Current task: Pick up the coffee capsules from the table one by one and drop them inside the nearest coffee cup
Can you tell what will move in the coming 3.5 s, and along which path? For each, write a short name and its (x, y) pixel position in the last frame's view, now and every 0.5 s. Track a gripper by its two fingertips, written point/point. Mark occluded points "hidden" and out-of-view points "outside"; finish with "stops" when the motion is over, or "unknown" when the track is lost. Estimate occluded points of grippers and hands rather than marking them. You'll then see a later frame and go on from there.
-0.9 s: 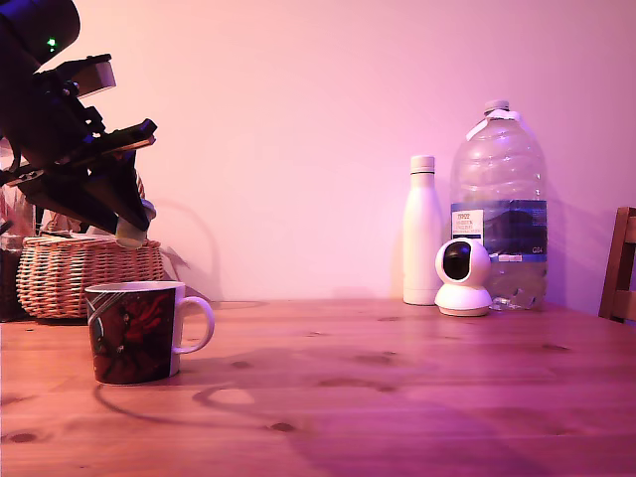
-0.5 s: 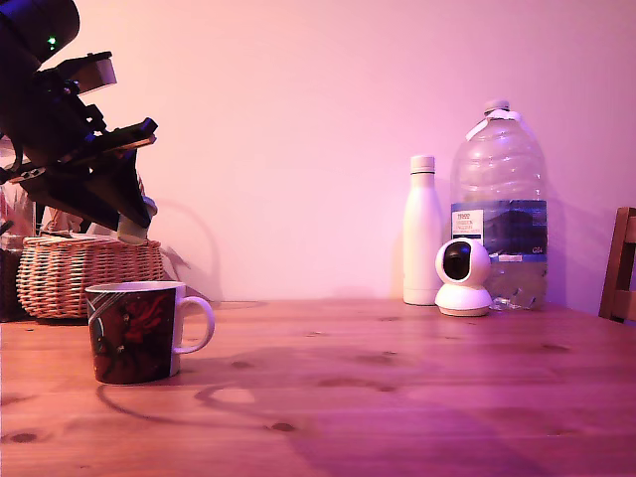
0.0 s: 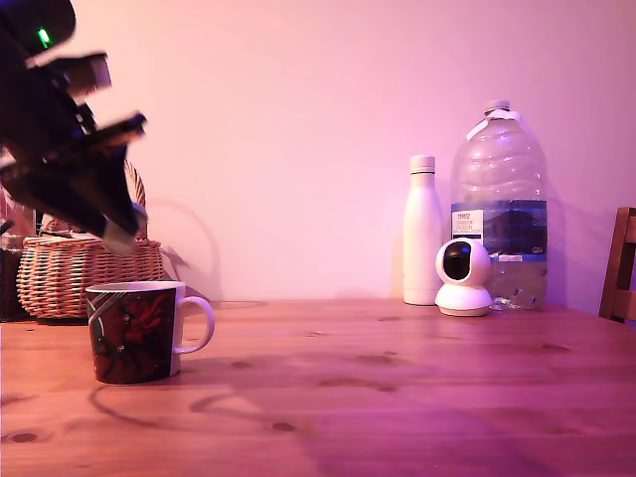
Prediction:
white coffee capsule: (124, 228) (131, 232) (128, 224) (131, 257) (135, 265) hidden hidden hidden
gripper: (115, 236)/(134, 231) (116, 241)/(135, 235) (103, 244)/(122, 239) (121, 277)/(140, 275) (124, 275)/(142, 273) (123, 269)/(161, 267) (126, 263)/(173, 261) (145, 145)/(156, 142)

